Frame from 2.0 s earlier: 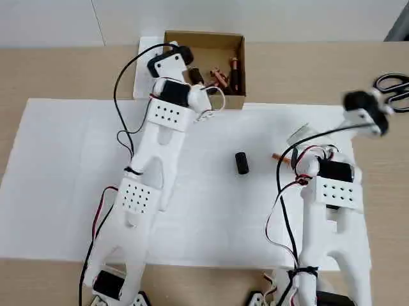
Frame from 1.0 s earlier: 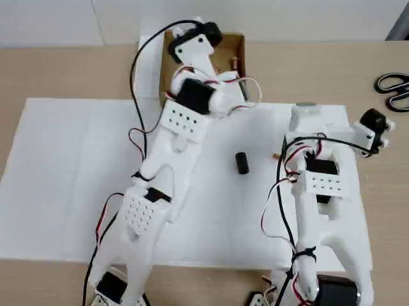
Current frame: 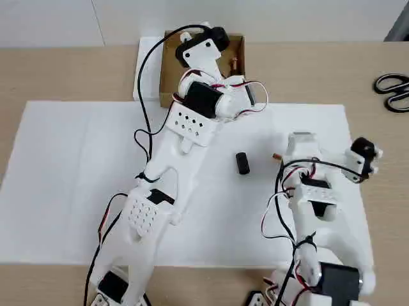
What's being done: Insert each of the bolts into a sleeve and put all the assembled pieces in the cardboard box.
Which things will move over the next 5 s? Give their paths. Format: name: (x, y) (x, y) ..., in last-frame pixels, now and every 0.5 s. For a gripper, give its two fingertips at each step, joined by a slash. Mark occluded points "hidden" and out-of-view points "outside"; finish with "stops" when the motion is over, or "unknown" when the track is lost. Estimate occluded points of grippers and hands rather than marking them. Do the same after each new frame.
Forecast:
copper-colored bolt: (293, 163) (296, 147) (294, 143) (294, 142) hidden (294, 143) (294, 145) stops
left gripper: (224, 91)/(231, 89) (221, 86)/(229, 83) (222, 86)/(229, 83) (223, 87)/(231, 84) (238, 95)/(246, 93) (245, 98)/(252, 96) stops
right gripper: (298, 171)/(302, 134) (298, 154)/(300, 140) (295, 151)/(294, 134) (294, 149)/(291, 121) (295, 145)/(293, 99) (300, 153)/(304, 119) (300, 153)/(302, 117) (299, 154)/(301, 114) (299, 154)/(300, 116) (299, 154)/(300, 126) (299, 154)/(300, 135)

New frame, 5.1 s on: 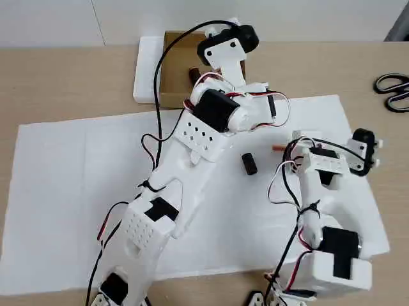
copper-colored bolt: (294, 148) (295, 147) (295, 147) (283, 100) (255, 88) (215, 130) (197, 154) (177, 168) stops
left gripper: (246, 98)/(254, 96) (246, 97)/(254, 95) (245, 96)/(253, 94) (218, 84)/(226, 82) (162, 72)/(169, 70) (106, 93)/(117, 91) (76, 132)/(94, 129) (57, 146)/(77, 144) (78, 149)/(99, 145) (119, 154)/(141, 146) (139, 162)/(161, 152)
right gripper: (299, 154)/(300, 136) (300, 152)/(301, 142) (300, 152)/(301, 142) (288, 104)/(284, 94) (258, 90)/(250, 84) (217, 129)/(208, 130) (197, 147)/(189, 152) (178, 161)/(168, 168) (205, 144)/(189, 151) (249, 121)/(228, 124) (255, 121)/(236, 124)

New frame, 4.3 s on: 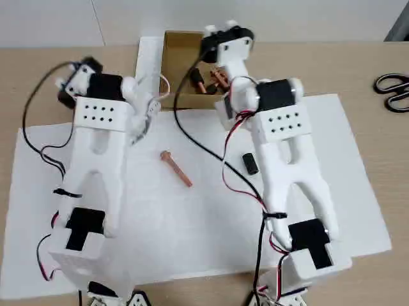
copper-colored bolt: (176, 168) (176, 168) (176, 168) (178, 164) (182, 152) (186, 141) (141, 135) (138, 132) (141, 131) (157, 118) (226, 56)
black cylindrical sleeve: (251, 164) (251, 164) (251, 164) (251, 164) (251, 164) (251, 164) (251, 164) (251, 164) (252, 163) (251, 143) (311, 107)
left gripper: (111, 150)/(133, 143) (131, 159)/(153, 150) (151, 167)/(173, 157) (166, 166)/(186, 156) (173, 151)/(188, 144) (180, 135)/(189, 132) (132, 136)/(141, 129) (128, 133)/(138, 126) (131, 132)/(141, 126) (150, 115)/(158, 111) (222, 57)/(231, 57)
right gripper: (246, 121)/(226, 124) (253, 121)/(233, 124) (259, 121)/(240, 123) (268, 125)/(249, 127) (278, 136)/(260, 137) (289, 146)/(272, 147) (274, 148)/(254, 152) (267, 158)/(243, 163) (258, 159)/(245, 162) (258, 138)/(244, 142) (319, 108)/(304, 108)

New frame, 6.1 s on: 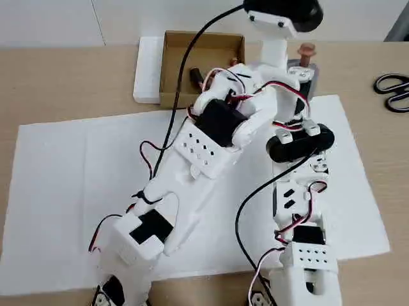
copper-colored bolt: (305, 65) (317, 70) (329, 75) (330, 80) (334, 78) (341, 74) (309, 68) (277, 63) (256, 69) (205, 42) (200, 66)
black cylindrical sleeve: hidden hidden hidden hidden hidden hidden hidden (277, 128) (248, 133) (239, 133) (238, 135)
left gripper: (298, 62)/(311, 64) (311, 66)/(323, 70) (323, 71)/(336, 76) (324, 76)/(337, 81) (328, 73)/(342, 78) (335, 67)/(350, 73) (304, 64)/(316, 69) (273, 61)/(283, 65) (251, 67)/(262, 72) (200, 40)/(212, 43) (195, 63)/(206, 65)
right gripper: (297, 126)/(281, 126) (309, 127)/(293, 127) (322, 129)/(306, 128) (325, 130)/(309, 129) (319, 130)/(303, 129) (313, 129)/(297, 128) (299, 130)/(283, 128) (286, 131)/(270, 129) (254, 134)/(239, 134) (246, 135)/(230, 136) (245, 137)/(230, 138)

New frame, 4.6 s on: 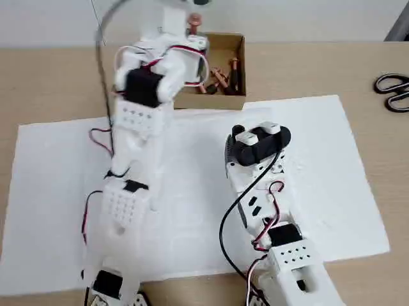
copper-colored bolt: (194, 34) (201, 74) (208, 113) (192, 116) (176, 118) (164, 114) (161, 115) (159, 121) (160, 129) (162, 135) (166, 137)
black cylindrical sleeve: (238, 133) (238, 135) (237, 137) (218, 142) (198, 147) (182, 156) (183, 157) (180, 165) (177, 169) stops
left gripper: (189, 33)/(200, 35) (197, 70)/(207, 72) (206, 107)/(214, 110) (188, 111)/(199, 111) (171, 115)/(184, 112) (158, 114)/(171, 111) (155, 112)/(169, 110) (154, 117)/(168, 115) (154, 126)/(168, 124) (156, 133)/(170, 131) (160, 133)/(174, 132)
right gripper: (245, 135)/(230, 136) (245, 137)/(229, 139) (244, 140)/(229, 142) (224, 141)/(210, 147) (205, 143)/(191, 153) (189, 150)/(175, 163) (190, 153)/(175, 163) (186, 159)/(172, 170) (183, 162)/(170, 175) stops

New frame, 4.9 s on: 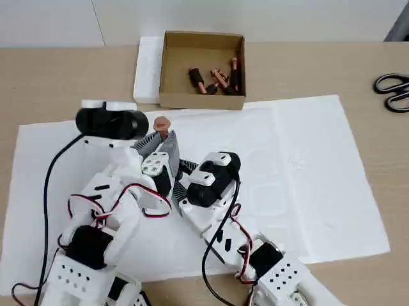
copper-colored bolt: (165, 136) (170, 140) (172, 149) (174, 155) hidden hidden hidden hidden hidden (217, 81) (217, 81)
black cylindrical sleeve: (177, 168) hidden hidden hidden hidden (210, 70) hidden hidden hidden (216, 80) (216, 80)
left gripper: (159, 133)/(173, 131) (164, 137)/(178, 136) (170, 133)/(186, 133) (169, 135)/(184, 136) (156, 149)/(167, 149) (144, 162)/(150, 161) (144, 164)/(149, 164) (148, 163)/(153, 163) (148, 163)/(153, 163) (147, 169)/(152, 169) (122, 176)/(128, 176)
right gripper: (183, 162)/(170, 175) (183, 162)/(170, 175) (182, 163)/(169, 175) (187, 149)/(174, 160) (201, 113)/(188, 122) (215, 78)/(202, 83) (219, 73)/(206, 78) (221, 76)/(208, 82) (226, 74)/(208, 80) (241, 80)/(222, 85) (256, 143)/(240, 148)

